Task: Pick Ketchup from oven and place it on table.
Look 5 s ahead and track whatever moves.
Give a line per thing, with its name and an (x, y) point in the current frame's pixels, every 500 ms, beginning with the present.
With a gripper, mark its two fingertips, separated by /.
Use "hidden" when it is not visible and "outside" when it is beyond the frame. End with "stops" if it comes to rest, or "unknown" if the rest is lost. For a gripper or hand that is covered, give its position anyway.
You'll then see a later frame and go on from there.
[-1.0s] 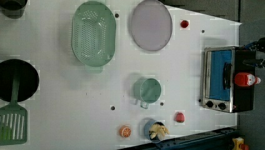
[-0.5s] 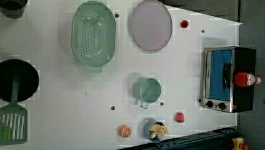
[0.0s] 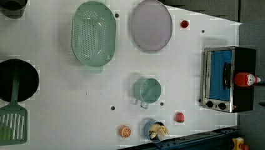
red ketchup bottle: (246, 80) (246, 80) (246, 80) (246, 81) (253, 81) (253, 74) (240, 67) (207, 76) (177, 83) (178, 80) (175, 73)
robot gripper: (255, 84)/(259, 104) (261, 76)/(262, 95) (261, 71)/(261, 88) (248, 73)/(247, 91) (254, 76)/(254, 90) (252, 70)/(254, 86) (237, 64)/(243, 82) (201, 73)/(208, 87) (171, 80)/(177, 90) (171, 75)/(177, 86) (183, 64)/(188, 82)

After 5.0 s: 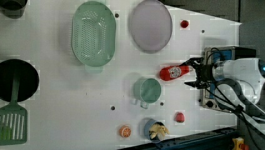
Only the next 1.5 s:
robot gripper: (179, 66)/(184, 83) (228, 48)/(230, 72) (257, 51)/(259, 77) (250, 56)/(253, 79)

